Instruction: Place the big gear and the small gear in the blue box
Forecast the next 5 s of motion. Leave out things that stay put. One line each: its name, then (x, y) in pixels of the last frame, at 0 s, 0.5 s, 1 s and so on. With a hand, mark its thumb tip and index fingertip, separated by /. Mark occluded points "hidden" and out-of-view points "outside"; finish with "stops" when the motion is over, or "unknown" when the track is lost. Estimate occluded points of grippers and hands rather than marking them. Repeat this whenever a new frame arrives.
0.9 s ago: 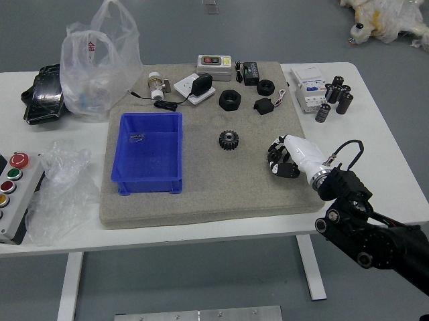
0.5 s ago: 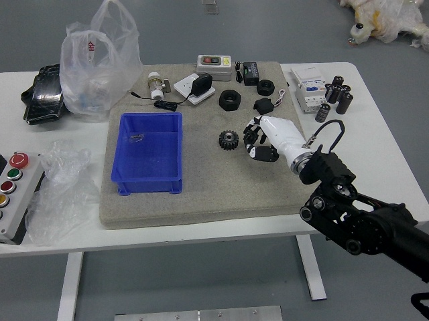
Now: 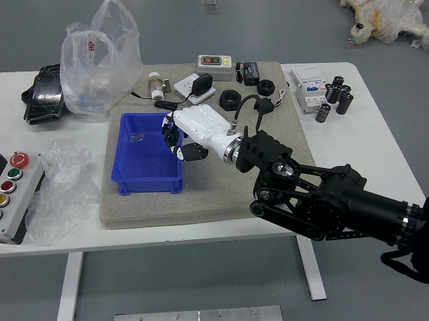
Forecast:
small black gear: (172, 138) (158, 157) (158, 174) (158, 174) (158, 174) (158, 174) (158, 174) (158, 174) (158, 174) (160, 179) (161, 181)
big black gear: hidden (229, 140) hidden (229, 140) (229, 140) (225, 141) (223, 134) (173, 130) (160, 140) (154, 152) (153, 154)
white and black robot hand: (172, 148)/(165, 131) (162, 168)/(149, 151) (170, 155)/(154, 110) (212, 144)/(207, 104) (223, 149)/(220, 120) (228, 152)/(225, 130) (226, 147)/(223, 124) (180, 144)/(170, 116) (168, 154)/(155, 126) (168, 162)/(154, 120) (198, 122)/(198, 76)

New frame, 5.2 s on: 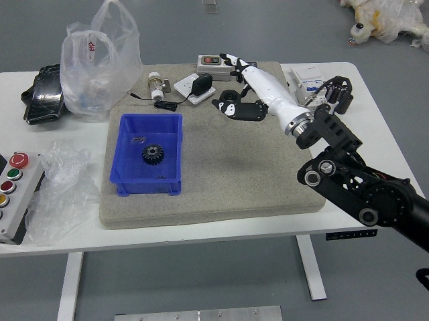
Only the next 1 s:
white and black robot hand: (213, 102)/(221, 56) (306, 88)/(320, 60) (339, 98)/(354, 72)

